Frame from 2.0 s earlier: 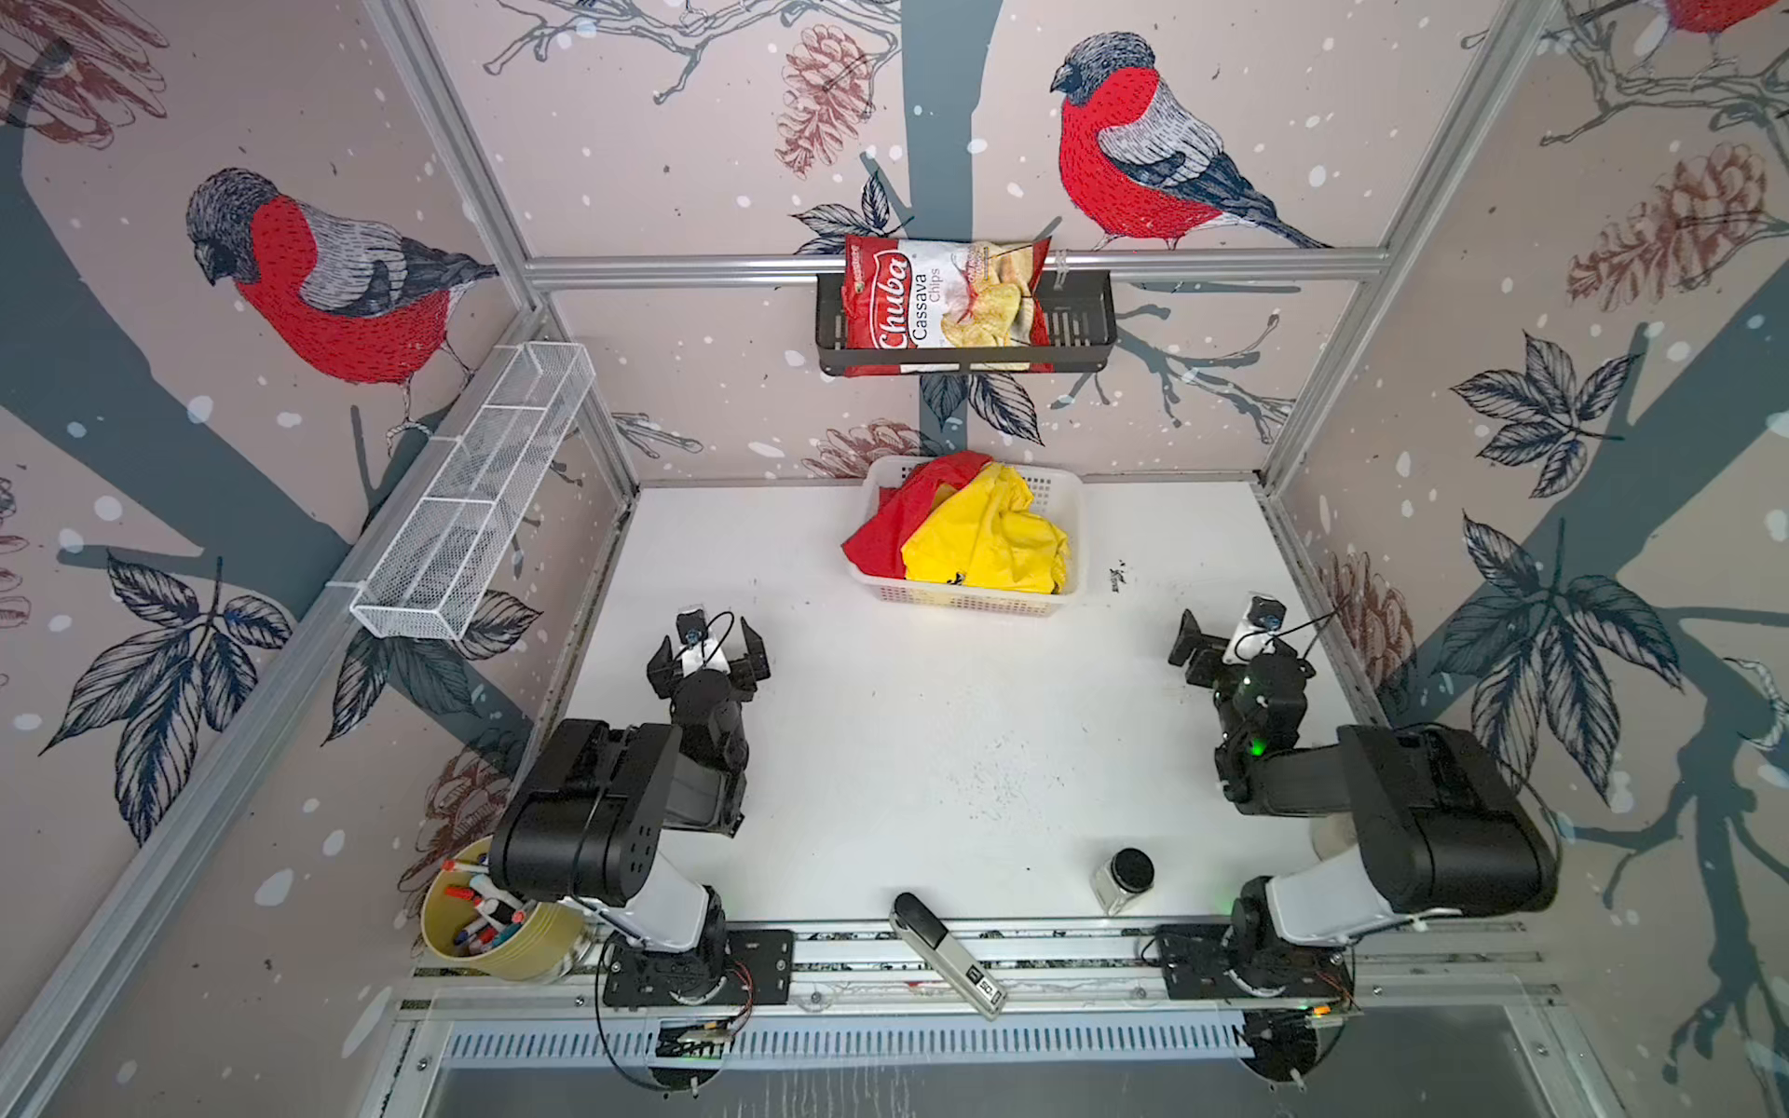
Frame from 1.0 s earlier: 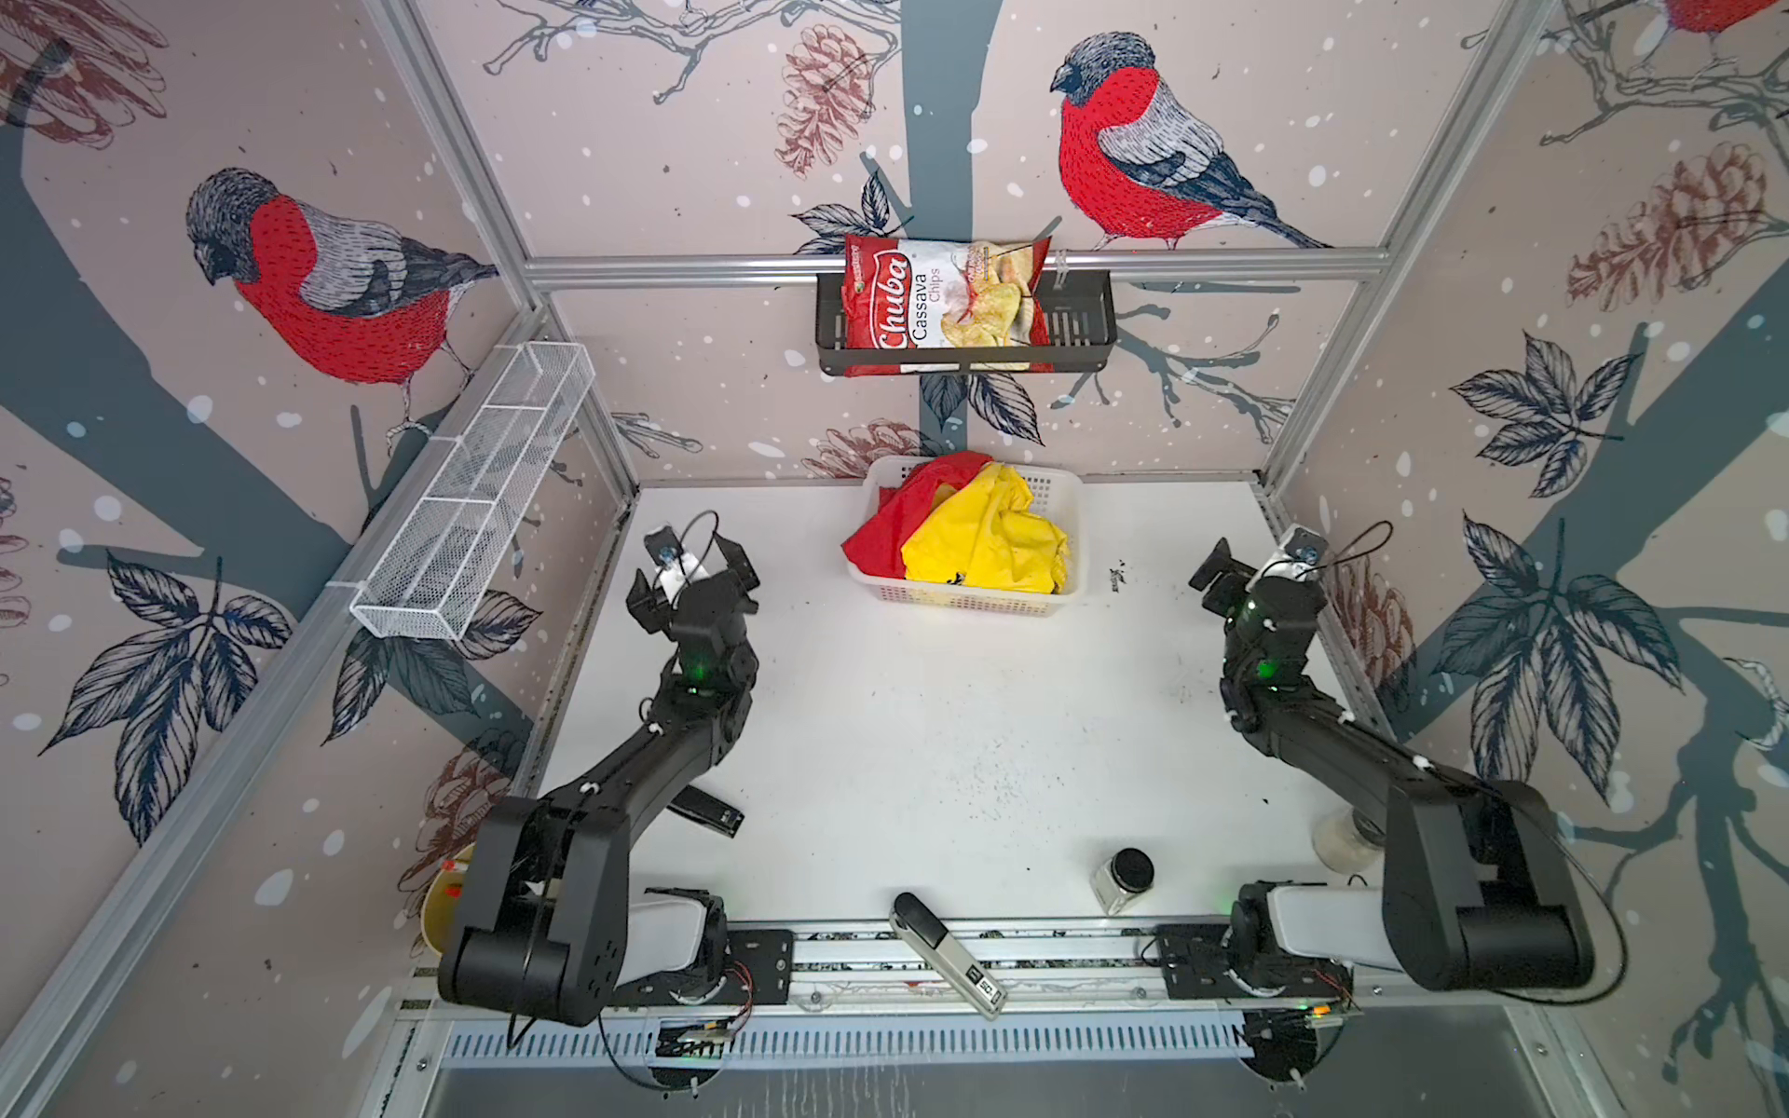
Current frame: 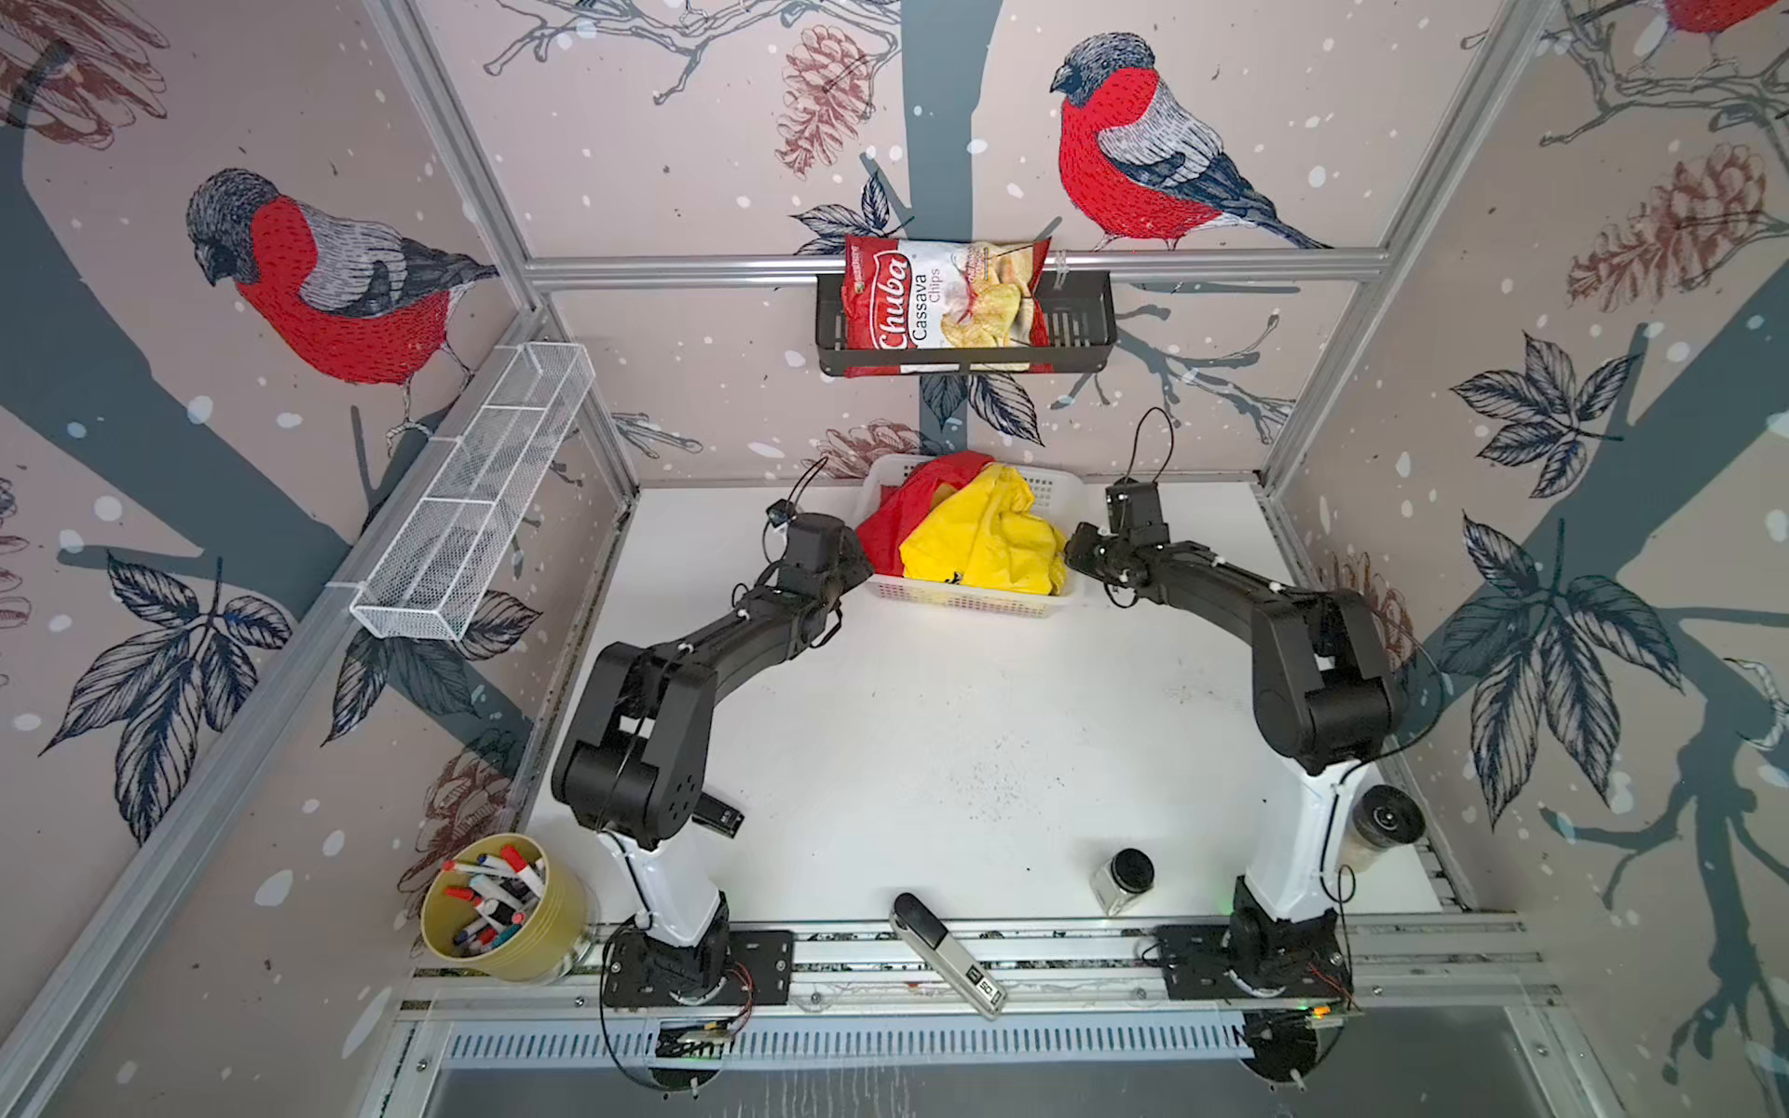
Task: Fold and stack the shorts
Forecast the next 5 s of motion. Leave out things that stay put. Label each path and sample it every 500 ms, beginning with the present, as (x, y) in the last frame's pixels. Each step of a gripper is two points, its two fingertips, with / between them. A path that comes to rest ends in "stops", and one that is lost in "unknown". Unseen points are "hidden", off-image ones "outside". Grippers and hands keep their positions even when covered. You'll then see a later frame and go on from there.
yellow shorts: (987, 531) (1090, 581) (1124, 570) (1121, 570) (1138, 570) (1169, 556) (1197, 514) (1181, 566) (1174, 570) (1173, 570) (1189, 570)
red shorts: (922, 514) (1065, 520) (1101, 509) (1101, 509) (1115, 506) (1147, 501) (1154, 503) (1154, 506) stops
white plastic basket: (967, 537) (1076, 567) (1115, 556) (1115, 556) (1138, 553) (1165, 554) stops
robot's left gripper: (824, 566)/(859, 544) (958, 547)/(995, 533) (972, 508)/(1013, 495) (986, 545)/(1026, 534) (1052, 555)/(1090, 548) (1088, 565)/(1126, 559) (1068, 539)/(1109, 532) (1046, 552)/(1085, 543) (1032, 559)/(1070, 549) (1052, 576)/(1088, 567) (1072, 582)/(1108, 573)
robot's right gripper: (1066, 547)/(1081, 554) (1133, 621)/(1155, 648) (1195, 586)/(1238, 637) (1164, 532)/(1219, 569) (1105, 531)/(1139, 549) (1189, 498)/(1192, 500) (1249, 422)/(1253, 424) (1175, 514)/(1189, 521) (1153, 530)/(1217, 560) (1192, 547)/(1194, 548) (1260, 392)/(1287, 407)

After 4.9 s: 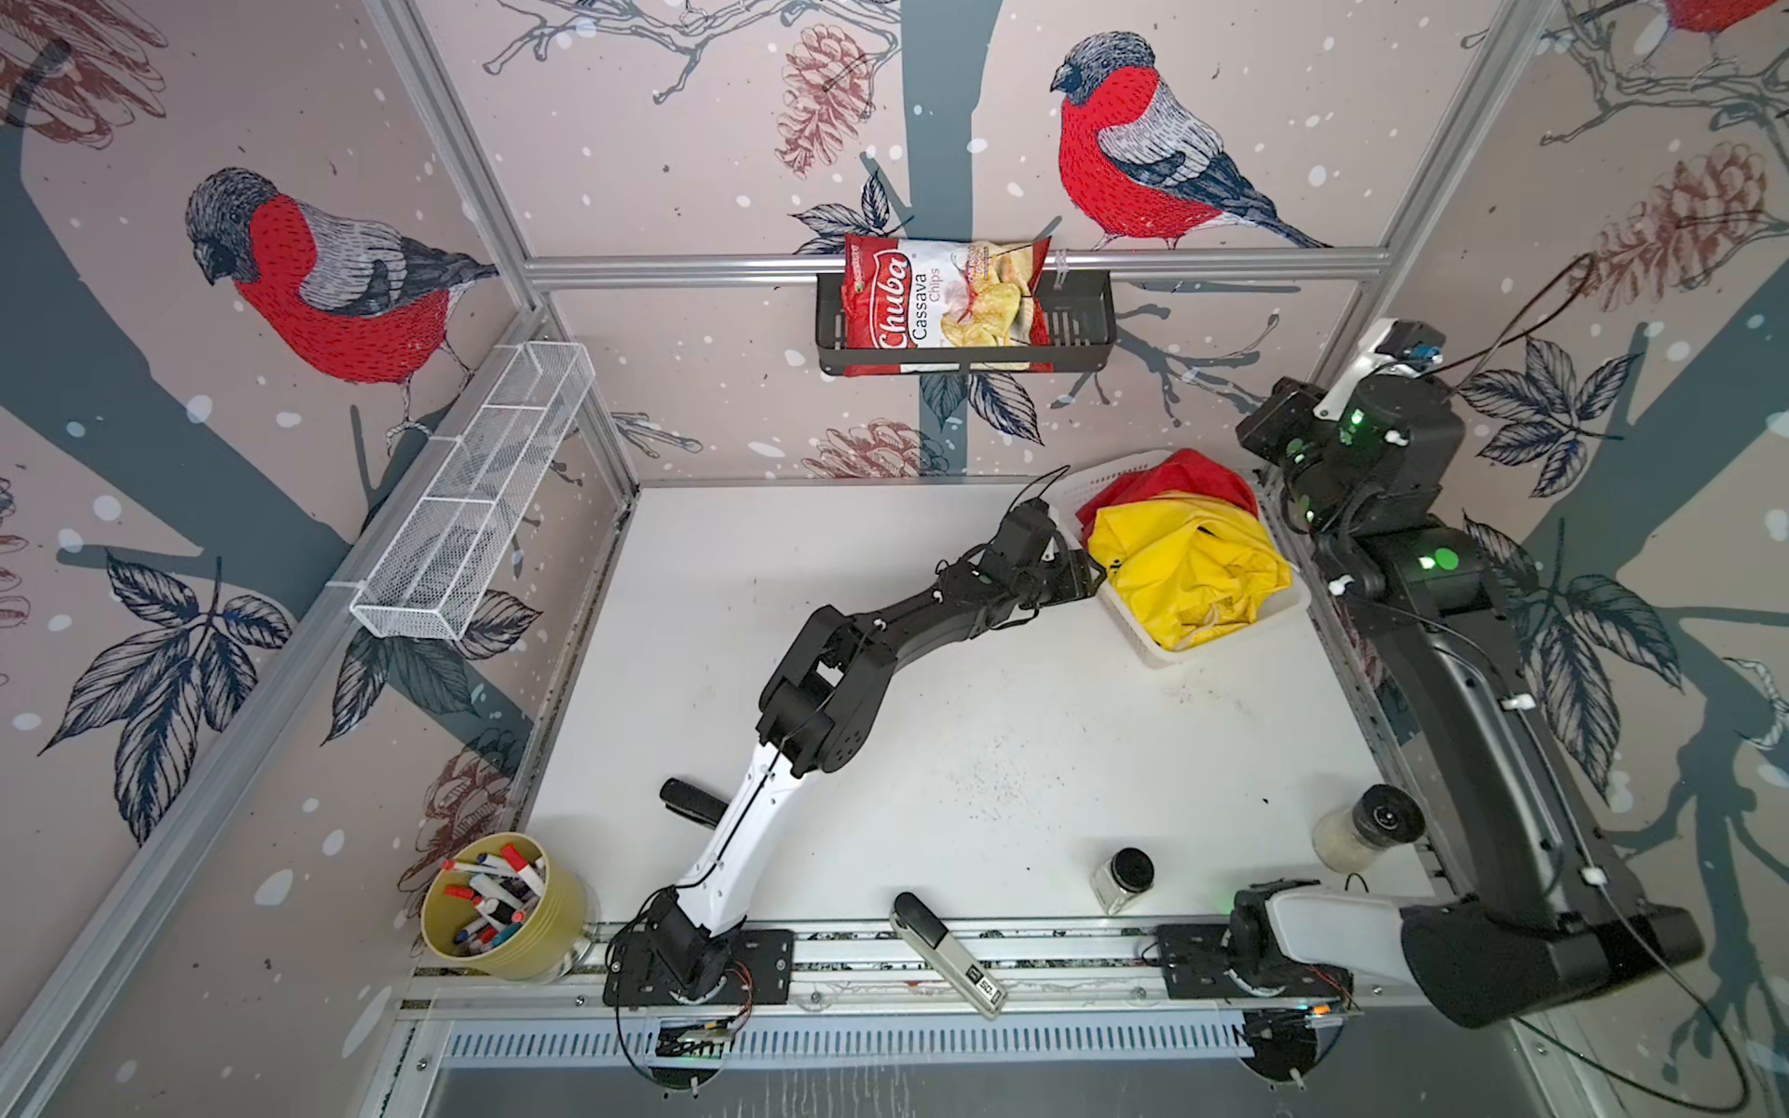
yellow shorts: (1191, 570) (1180, 570) (1180, 570) (1222, 505) (1225, 463) (1074, 511) (967, 612) (976, 620) (976, 620) (976, 598) (875, 651)
red shorts: (1168, 506) (1168, 506) (1168, 506) (1164, 529) stops
robot's left gripper: (1073, 580)/(1108, 571) (1071, 583)/(1107, 575) (1078, 586)/(1113, 578) (1099, 581)/(1133, 573) (1086, 593)/(1121, 586) (929, 537)/(966, 520) (777, 583)/(820, 551) (833, 636)/(862, 619) (911, 665)/(957, 659) (939, 545)/(942, 545) (778, 590)/(781, 589)
robot's right gripper: (1277, 385)/(1280, 386) (1174, 504)/(1243, 535) (1184, 531)/(1186, 531) (1284, 366)/(1288, 368) (1294, 285)/(1298, 287) (1059, 303)/(1062, 304) (1082, 543)/(1110, 562) (1095, 556)/(1136, 575) (1076, 585)/(1120, 598) (1086, 591)/(1119, 599) (1010, 624)/(1057, 627)

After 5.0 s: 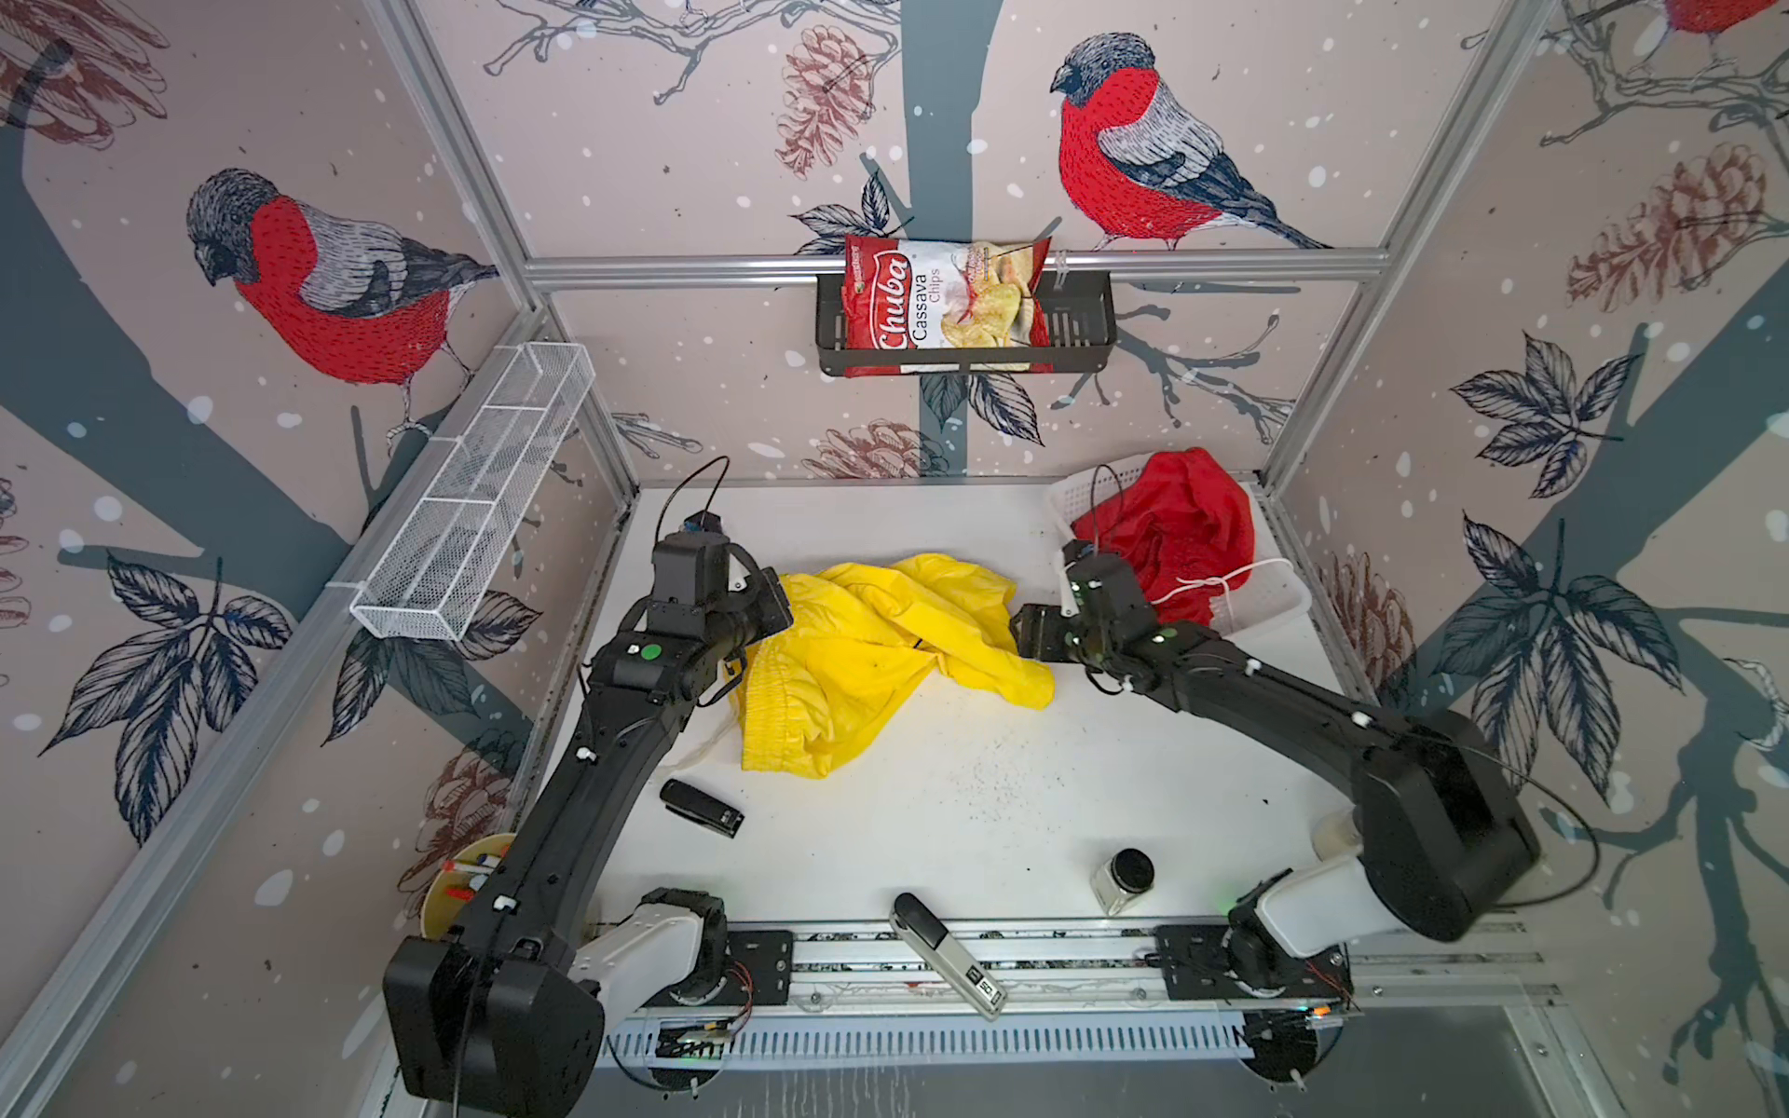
yellow shorts: (875, 651) (867, 659) (895, 615) (867, 633) (861, 637) (863, 635) (881, 601) (899, 572) (891, 481) (897, 593) (892, 663)
robot's left gripper: (778, 590)/(781, 589) (758, 614)/(760, 613) (749, 610)/(751, 609) (729, 622)/(732, 621) (727, 627)/(729, 625) (727, 625)/(730, 624) (724, 557)/(726, 555) (744, 534)/(746, 532) (716, 382)/(717, 380) (755, 611)/(757, 609) (796, 774)/(801, 766)
robot's right gripper: (1010, 624)/(1058, 627) (986, 631)/(989, 631) (1032, 473)/(1034, 474) (1008, 486)/(1053, 493) (1027, 609)/(1064, 610) (1019, 610)/(1022, 611) (1093, 501)/(1095, 501) (1142, 454)/(1144, 455) (1115, 337)/(1116, 337) (1124, 586)/(1126, 586) (1137, 663)/(1142, 665)

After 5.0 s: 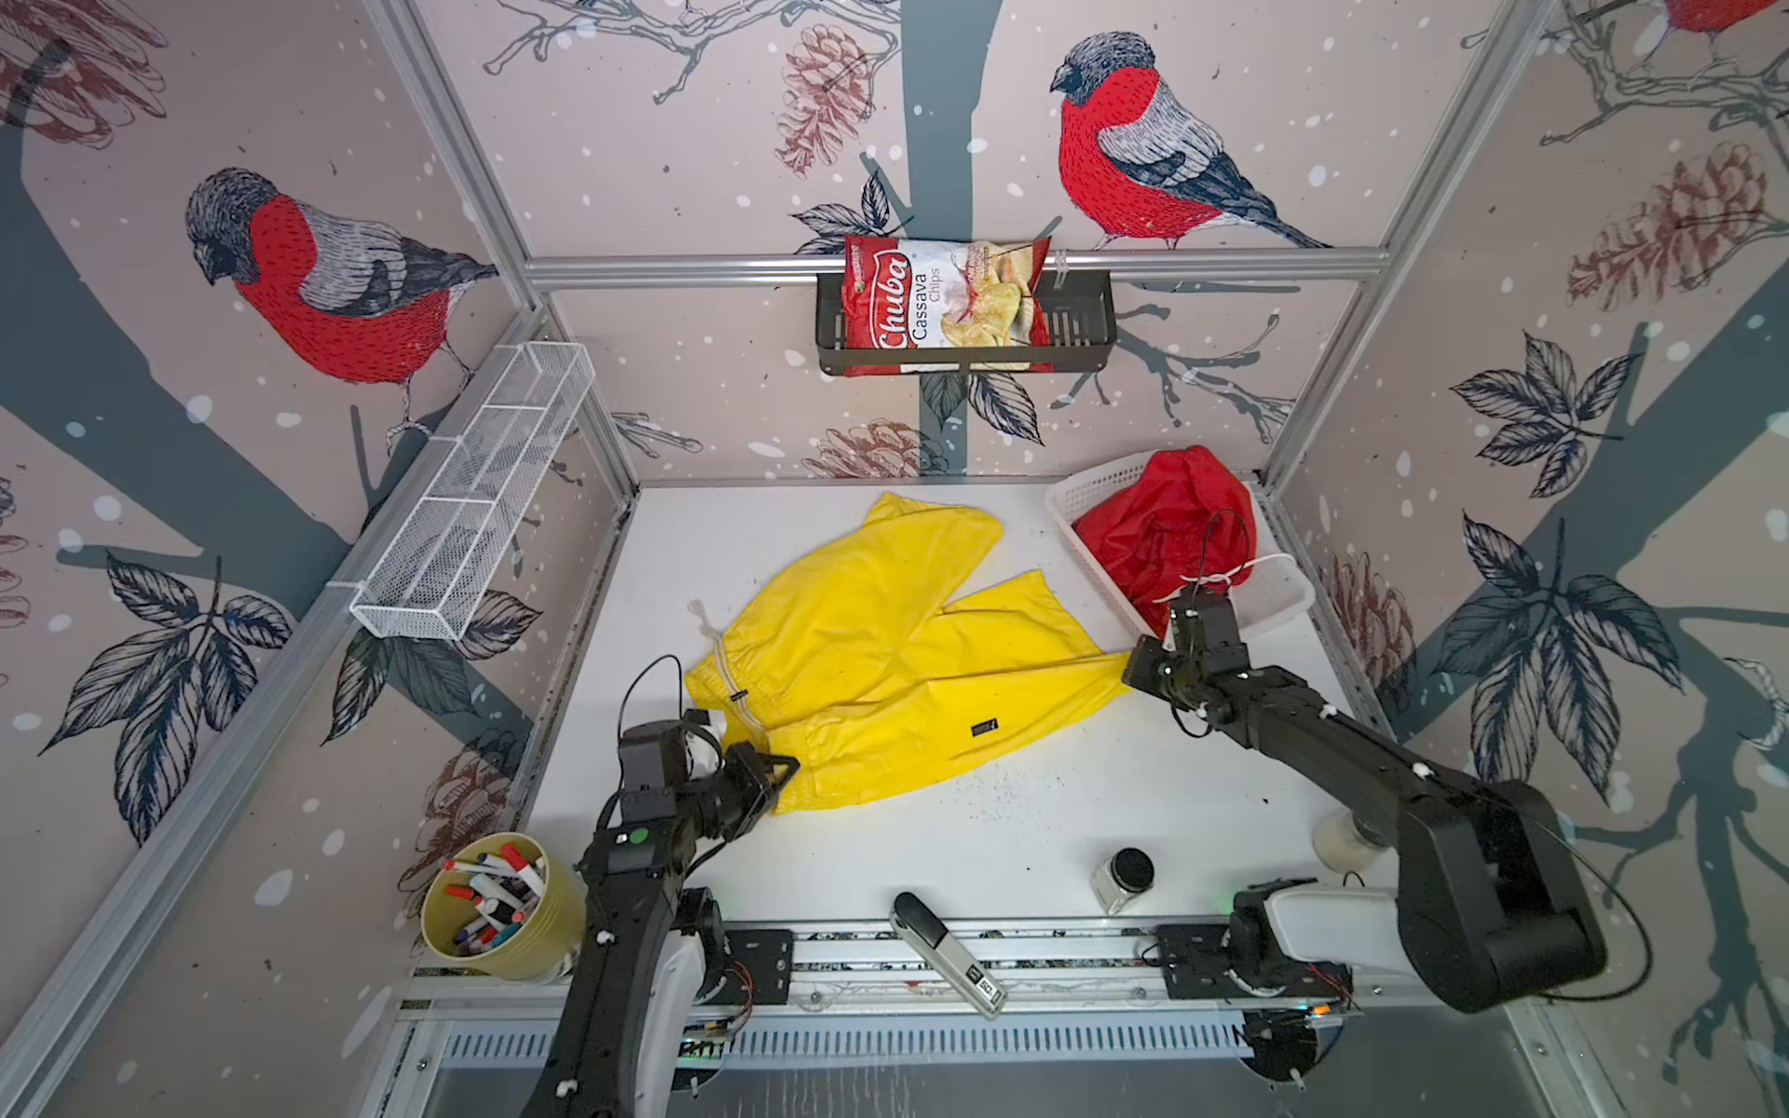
yellow shorts: (892, 662) (896, 673) (895, 678) (901, 687) (905, 694) (906, 696) (904, 689) (901, 678) stops
robot's left gripper: (795, 766)/(798, 761) (789, 815)/(814, 776) (799, 815)/(801, 813) (810, 846)/(812, 844) (770, 752)/(802, 731) (757, 725)/(796, 702) (760, 729)/(791, 707) (752, 701)/(780, 680) (740, 685)/(766, 665) stops
robot's right gripper: (1136, 662)/(1139, 663) (1132, 680)/(1165, 693) (1124, 686)/(1157, 699) (1137, 637)/(1175, 653) (1056, 578)/(1098, 584) (1021, 574)/(1060, 577) (1042, 564)/(1044, 564) (1024, 590)/(1043, 591) (1038, 550)/(1066, 552) (971, 520)/(1011, 529) (995, 526)/(997, 526)

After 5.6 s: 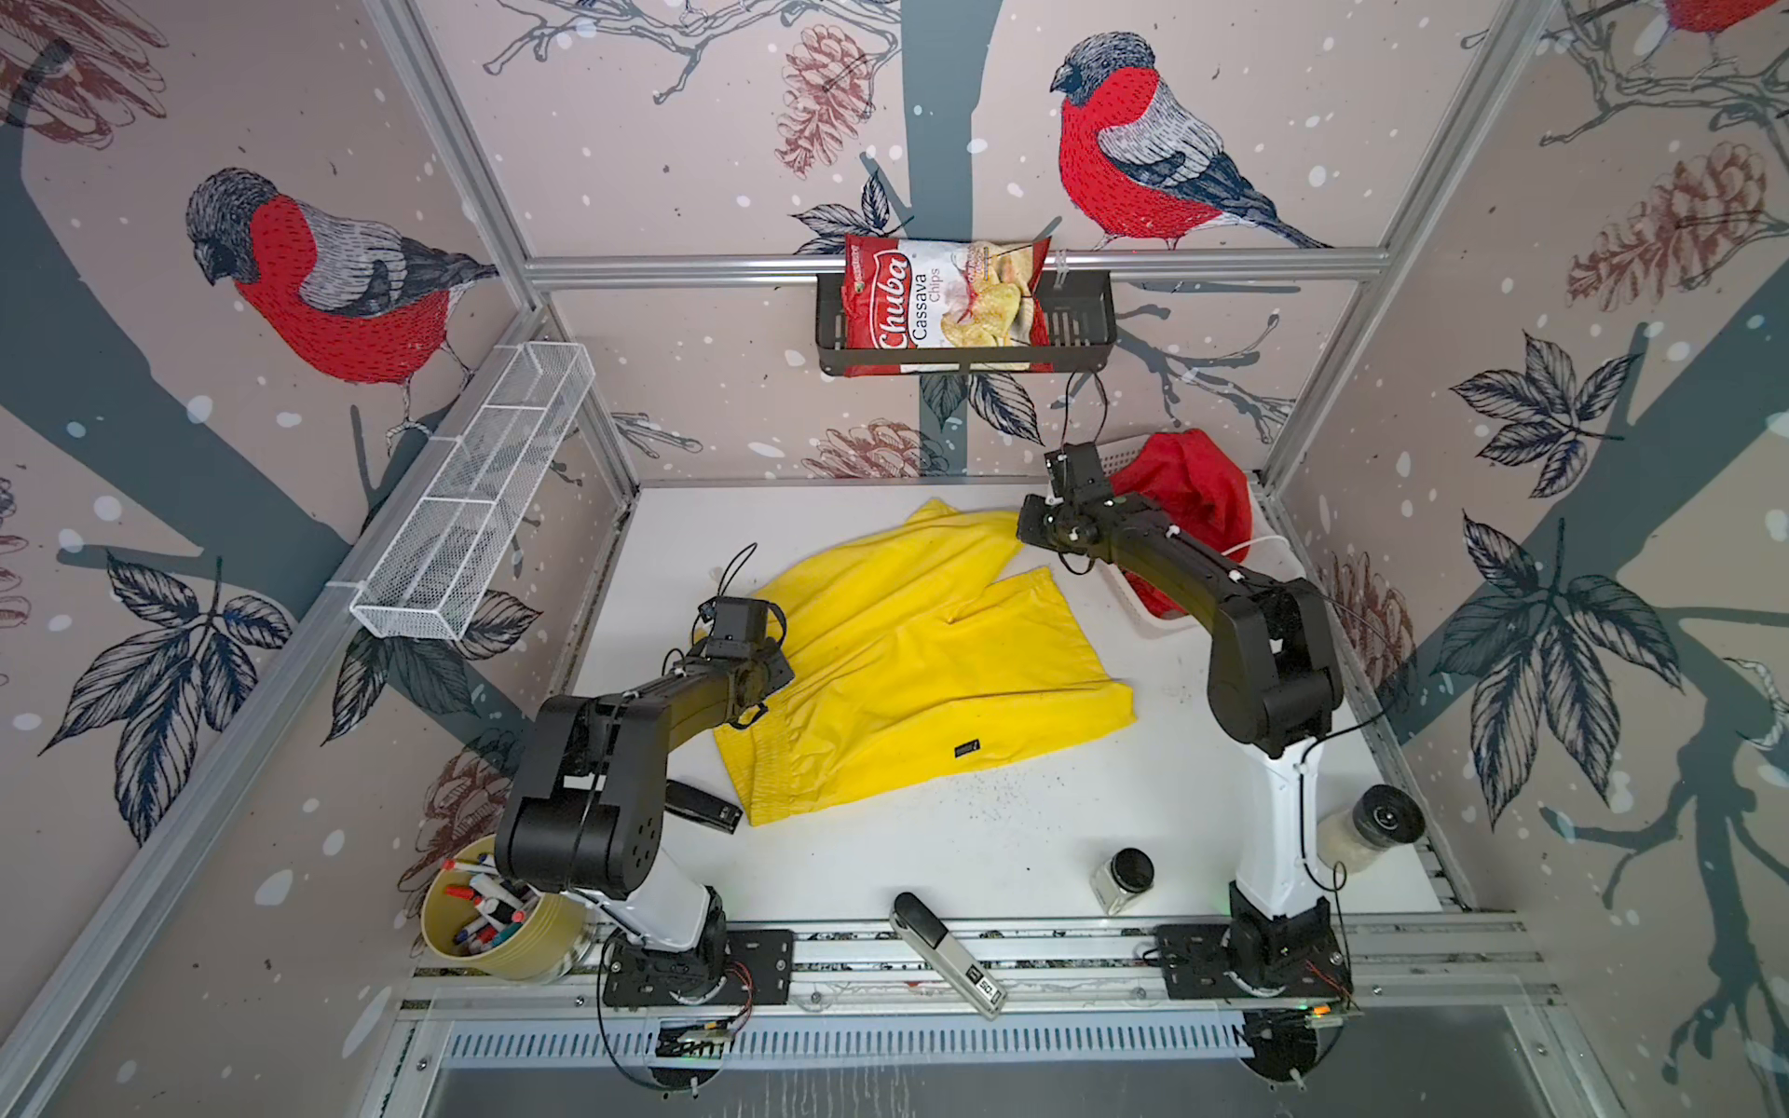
yellow shorts: (908, 668) (908, 690) (901, 695) (929, 721) (946, 727) (956, 727) (959, 727) (962, 702) (955, 713) stops
robot's left gripper: (755, 689)/(776, 676) (752, 710)/(779, 694) (749, 662)/(781, 645) (756, 694)/(788, 677) (778, 694)/(809, 680) (793, 685)/(823, 673) (796, 683)/(825, 672) (797, 687)/(825, 675) (794, 680)/(826, 666) (765, 653)/(800, 636) (757, 702)/(789, 687)
robot's right gripper: (1020, 524)/(1035, 528) (995, 512)/(1029, 518) (959, 577)/(989, 575) (1015, 644)/(1045, 643) (1009, 538)/(1049, 544) (993, 534)/(1032, 541) (999, 539)/(1001, 539) (1035, 448)/(1037, 450) (1022, 452)/(1039, 459) (986, 485)/(1020, 488) (995, 603)/(1028, 600)

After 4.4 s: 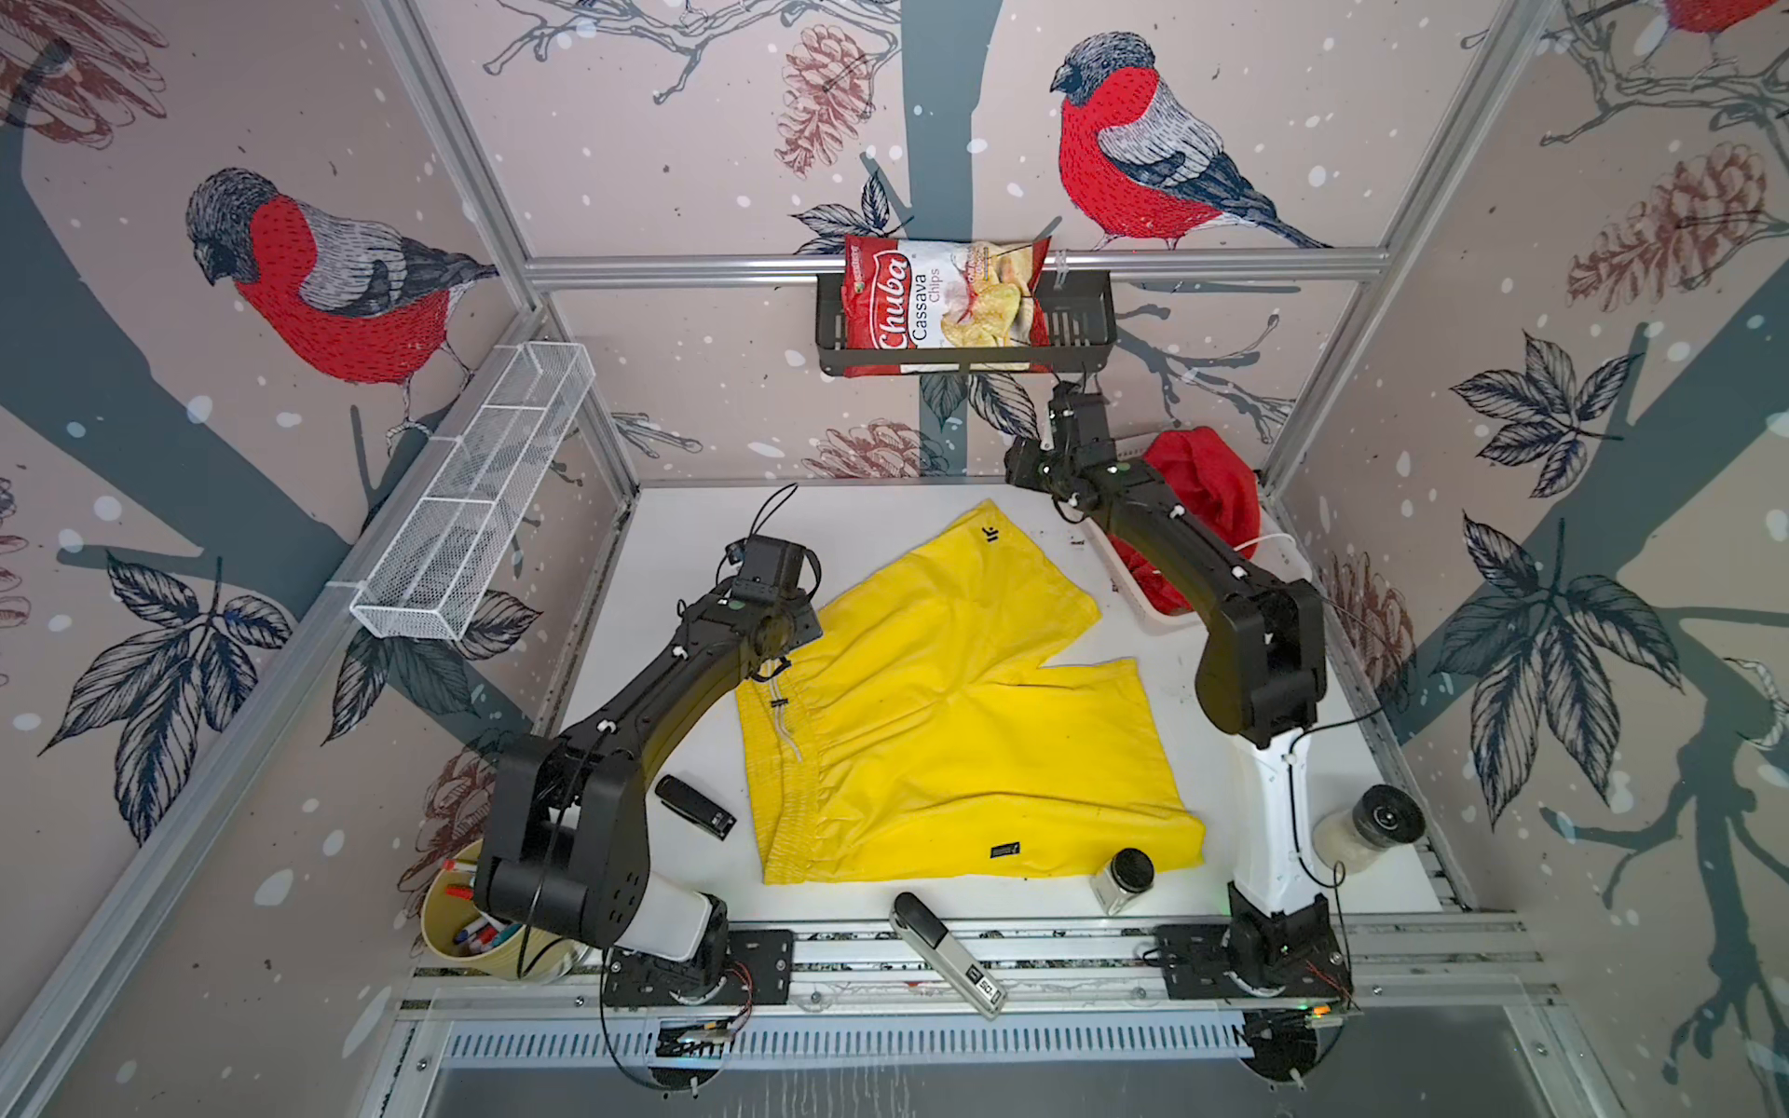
yellow shorts: (953, 716) (953, 716) (914, 682) (909, 661) (906, 648) (902, 650) (900, 648) (906, 646) (910, 646) (930, 650) (951, 654)
robot's left gripper: (768, 634)/(804, 617) (758, 703)/(792, 687) (731, 651)/(758, 633) (711, 604)/(743, 579) (713, 719)/(746, 697) (737, 770)/(766, 752) (737, 782)/(754, 771) (734, 778)/(774, 750) (731, 820)/(772, 786) (761, 776)/(765, 772) (775, 732)/(779, 729)
robot's right gripper: (1002, 458)/(1035, 464) (987, 595)/(1020, 592) (1005, 580)/(1037, 579) (1062, 655)/(1105, 654) (1078, 757)/(1120, 761) (1071, 773)/(1114, 778) (1084, 767)/(1087, 768) (1095, 735)/(1098, 736) (1098, 741)/(1101, 742) (1101, 729)/(1103, 730) (1151, 632)/(1154, 633)

